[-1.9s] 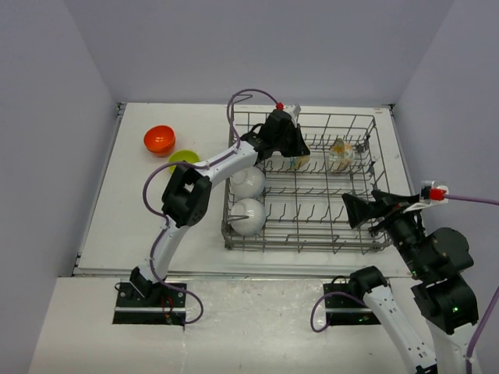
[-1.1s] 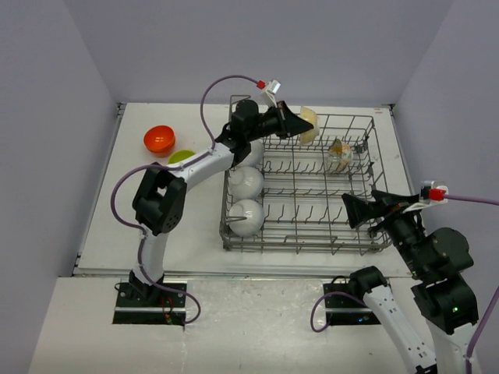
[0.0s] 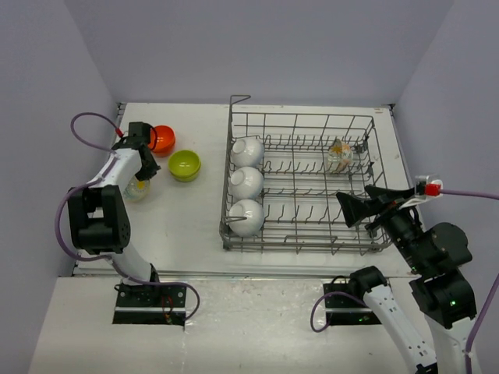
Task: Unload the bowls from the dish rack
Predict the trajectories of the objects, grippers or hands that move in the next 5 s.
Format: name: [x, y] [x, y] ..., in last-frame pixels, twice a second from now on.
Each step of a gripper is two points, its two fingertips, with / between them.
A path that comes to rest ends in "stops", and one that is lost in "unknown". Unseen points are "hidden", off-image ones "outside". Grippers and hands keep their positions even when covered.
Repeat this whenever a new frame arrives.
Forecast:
sun-patterned yellow bowl: [136, 187] [141, 179] [145, 175] [145, 174] [145, 173] [145, 173] [145, 173] [145, 173] [145, 173] hidden hidden
orange-flower patterned bowl: [340, 156] [340, 156] [340, 156] [340, 156] [340, 156] [340, 156] [340, 156] [343, 154] [356, 134] hidden [270, 133]
robot's left gripper: [148, 177]/[148, 177] [153, 170]/[153, 170] [151, 158]/[172, 151] [156, 148]/[187, 143] [139, 185]/[170, 182] [143, 188]/[174, 187] [148, 188]/[178, 187] [148, 187]/[178, 187] [148, 188]/[178, 187] [185, 141]/[213, 144] [231, 126]/[256, 130]
robot's right gripper: [339, 191]/[365, 185] [339, 191]/[365, 185] [334, 186]/[360, 181] [336, 146]/[367, 151] [334, 146]/[351, 143] [347, 153]/[352, 151] [352, 149]/[353, 148] [354, 144]/[354, 143] [366, 127]/[367, 126] [326, 116]/[328, 116] [290, 132]/[291, 132]

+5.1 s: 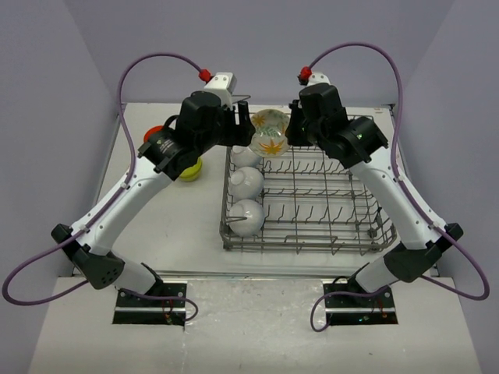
orange-flower patterned bowl: [270, 133] [230, 130] [154, 123] [137, 159] [141, 166] [142, 172] stops
robot's left gripper: [232, 126]/[253, 129] [242, 129]/[242, 129] [124, 124]/[124, 124] [125, 169]/[125, 169] [128, 177]/[128, 177] [130, 183]/[131, 181] [120, 185]/[132, 163] [120, 162]/[140, 144] [114, 167]/[143, 155] [123, 180]/[150, 168] [122, 182]/[149, 171]
robot's right gripper: [288, 132]/[289, 132] [277, 137]/[279, 137] [277, 138]/[306, 140] [279, 177]/[304, 174] [279, 178]/[302, 172] [278, 180]/[300, 173] [273, 179]/[295, 172] [259, 181]/[279, 181] [258, 205]/[276, 208] [253, 214]/[270, 218] [250, 212]/[266, 220]

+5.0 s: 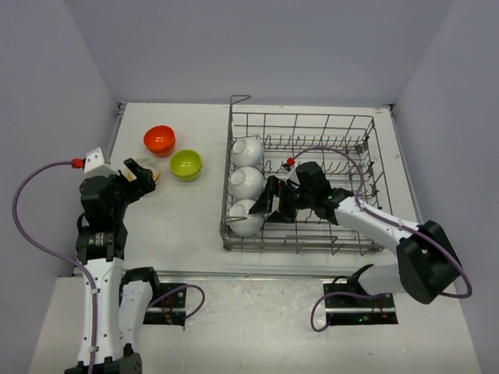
white bowl: [246, 217] [243, 216] [240, 215] [240, 215] [240, 215] [239, 215] [238, 215] [235, 213] [233, 213] [233, 214] [237, 208]
robot's right gripper: [250, 212]/[266, 220] [245, 212]/[259, 221] [250, 205]/[267, 212] [241, 202]/[263, 209] [237, 213]/[262, 224] [234, 210]/[255, 222] [234, 207]/[250, 218] [230, 203]/[241, 211] [226, 205]/[230, 207] [226, 208]/[227, 208] [231, 208]/[232, 208]

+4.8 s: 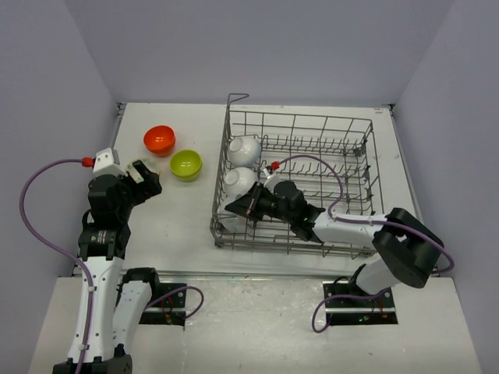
white bowl: [232, 214] [242, 200] [256, 164] [262, 170] [261, 173] [259, 170] [223, 144] [154, 137] [163, 188] [171, 205] [171, 206]
robot's left gripper: [129, 186]/[156, 175] [129, 183]/[156, 173] [155, 128]/[184, 126] [227, 126]/[256, 136] [240, 150]/[264, 161] [248, 163]/[248, 163] [229, 141]/[229, 142] [112, 144]/[112, 144] [155, 207]/[155, 207] [149, 216]/[161, 206] [122, 177]/[147, 161]
robot's right gripper: [226, 208]/[227, 208] [238, 198]/[239, 198] [249, 176]/[250, 176] [249, 201]/[250, 201] [251, 201]/[251, 200] [251, 194]/[251, 193] [247, 195]/[267, 166] [284, 187]/[314, 166] [283, 184]/[313, 168] [272, 176]/[298, 166] [262, 160]/[283, 166]

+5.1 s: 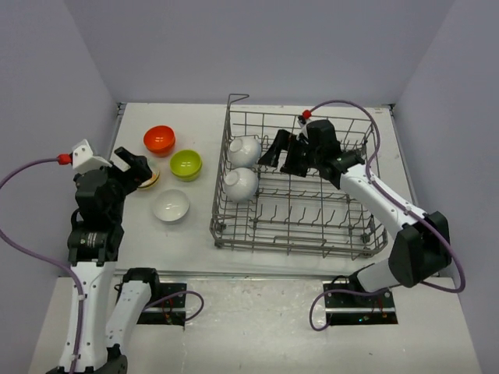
white bowl: [240, 184] [240, 184] [240, 184] [238, 183] [237, 181] [236, 181] [235, 181] [239, 175] [250, 152] [267, 172] [272, 174]
robot's left gripper: [117, 172]/[143, 157] [118, 181]/[147, 169] [118, 187]/[147, 175] [118, 188]/[147, 176] [118, 187]/[147, 175] [119, 186]/[148, 174] [120, 187]/[148, 175] [122, 184]/[151, 173] [136, 139]/[166, 132] [229, 123]/[259, 131] [243, 155]/[269, 167]
robot's right gripper: [260, 162]/[280, 169] [250, 173]/[269, 182] [241, 175]/[258, 182] [237, 174]/[251, 182] [236, 175]/[243, 181] [236, 177]/[237, 178] [231, 182]/[232, 183] [232, 180]/[233, 180] [245, 166]/[245, 166] [251, 196]/[251, 196] [264, 201]/[264, 201]

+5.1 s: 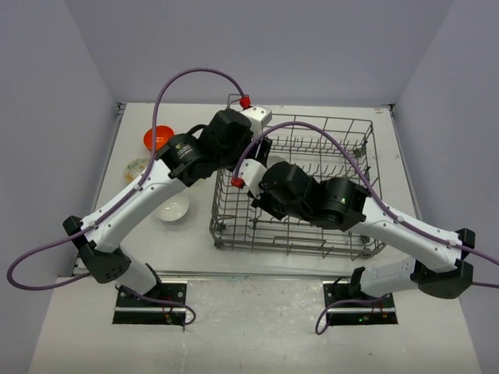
white bowl: [273, 173] [265, 167] [176, 137] [160, 177] [165, 184] [169, 197] [170, 201] stops
robot's left gripper: [248, 161]/[265, 169] [253, 163]/[253, 163] [137, 136]/[137, 136] [142, 184]/[142, 184] [150, 194]/[150, 194] [155, 205]/[155, 205] [153, 209]/[158, 206] [140, 207]/[164, 192] [115, 179]/[144, 166] [114, 188]/[143, 175] [118, 188]/[147, 175]
robot's right gripper: [264, 198]/[264, 197] [258, 193]/[261, 189] [273, 188]/[301, 161] [287, 179]/[318, 163] [283, 182]/[313, 165] [281, 186]/[309, 168] [284, 188]/[312, 170] [279, 184]/[307, 168] [262, 142]/[282, 149] [250, 142]/[269, 153] [240, 142]/[255, 154]

